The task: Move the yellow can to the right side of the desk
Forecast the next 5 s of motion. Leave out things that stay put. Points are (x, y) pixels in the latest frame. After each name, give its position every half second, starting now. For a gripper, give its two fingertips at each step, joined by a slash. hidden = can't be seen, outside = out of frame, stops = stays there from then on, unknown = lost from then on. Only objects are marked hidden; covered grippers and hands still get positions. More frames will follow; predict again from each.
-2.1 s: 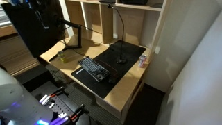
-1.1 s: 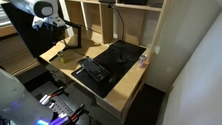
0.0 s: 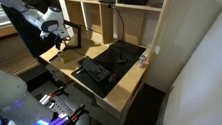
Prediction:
gripper: (60, 49)/(61, 42) (58, 50)/(60, 44) (55, 52)/(58, 46) (56, 51)/(59, 45) (54, 40)/(57, 33) (55, 47)/(58, 40) (57, 54)/(60, 48) (58, 56)/(61, 49) (59, 56)/(61, 49) stops

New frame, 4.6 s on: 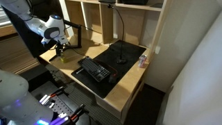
yellow can: (62, 57) (62, 57) (62, 57) (62, 57) (62, 57) (62, 57) (62, 57) (64, 54) (73, 51) (83, 47) (95, 50)
gripper: (60, 55)/(62, 49) (60, 55)/(62, 49) (60, 55)/(62, 49) (60, 58)/(63, 51) (60, 58)/(63, 52) (60, 57)/(62, 52) (60, 57)/(62, 53) (60, 54)/(62, 49) (72, 51)/(76, 45) (79, 46)/(84, 41) (96, 51)/(102, 46)

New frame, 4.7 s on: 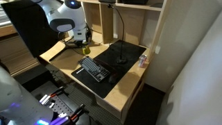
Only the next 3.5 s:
yellow can: (85, 48) (104, 52) (122, 56) (135, 59) (135, 62) (135, 65) (135, 67) (135, 67)
gripper: (82, 47)/(87, 42) (108, 52)/(114, 48) (113, 50)/(120, 46) (133, 61)/(141, 59) (132, 61)/(140, 60) (132, 64)/(139, 63) (131, 65)/(139, 64) (130, 65)/(139, 64)

